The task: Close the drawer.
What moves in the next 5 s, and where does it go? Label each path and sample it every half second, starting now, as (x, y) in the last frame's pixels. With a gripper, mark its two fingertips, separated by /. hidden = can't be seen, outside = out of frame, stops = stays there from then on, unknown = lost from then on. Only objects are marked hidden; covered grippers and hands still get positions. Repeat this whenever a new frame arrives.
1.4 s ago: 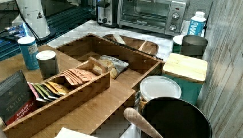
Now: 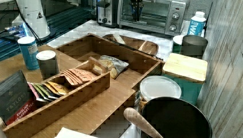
wooden drawer with black handle: (109, 63) (109, 63) (109, 63) (108, 63) (105, 65) (93, 74) (75, 89) (67, 95) stops
white snack bag: (113, 66) (113, 66) (113, 66) (111, 67) (109, 68) hidden hidden hidden hidden hidden hidden
black robot gripper: (135, 21)/(138, 21) (134, 35)/(137, 35) (132, 46)/(135, 47) (129, 50)/(132, 51) (126, 52)/(129, 52) (117, 56)/(120, 57) (104, 63)/(107, 64) (99, 66)/(102, 67) stops

